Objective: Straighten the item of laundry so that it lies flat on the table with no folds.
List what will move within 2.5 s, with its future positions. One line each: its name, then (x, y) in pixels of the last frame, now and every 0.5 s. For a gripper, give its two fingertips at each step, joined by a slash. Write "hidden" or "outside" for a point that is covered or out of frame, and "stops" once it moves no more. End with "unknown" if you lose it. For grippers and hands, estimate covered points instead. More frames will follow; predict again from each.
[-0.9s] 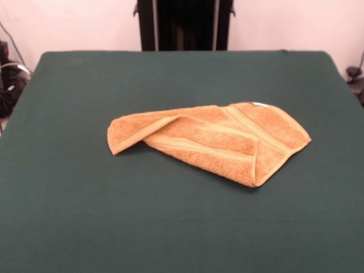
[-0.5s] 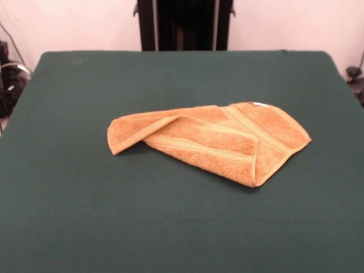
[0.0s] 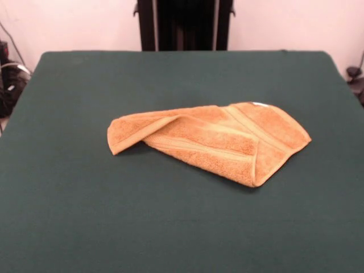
gripper: outside outside outside (230, 5)/(230, 5) (237, 15)/(237, 15) (226, 31)/(226, 31)

